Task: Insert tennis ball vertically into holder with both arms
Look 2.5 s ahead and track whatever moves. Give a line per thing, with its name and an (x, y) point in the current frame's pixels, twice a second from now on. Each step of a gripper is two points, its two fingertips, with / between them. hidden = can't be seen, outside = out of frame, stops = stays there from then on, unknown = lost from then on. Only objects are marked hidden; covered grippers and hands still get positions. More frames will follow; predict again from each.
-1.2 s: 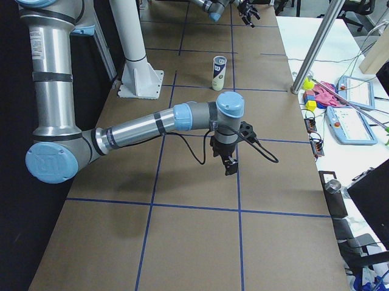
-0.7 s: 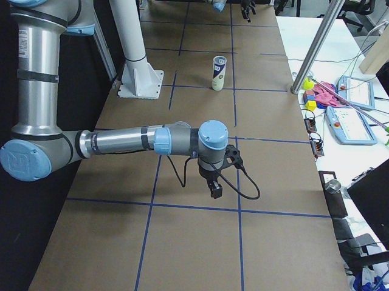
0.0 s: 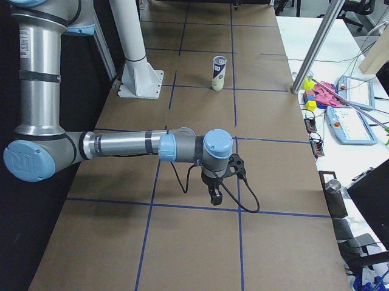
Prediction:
robot's left gripper: (239, 7)/(235, 12) (228, 0)/(227, 5) (224, 0)/(222, 5) outside/(220, 0) outside outside

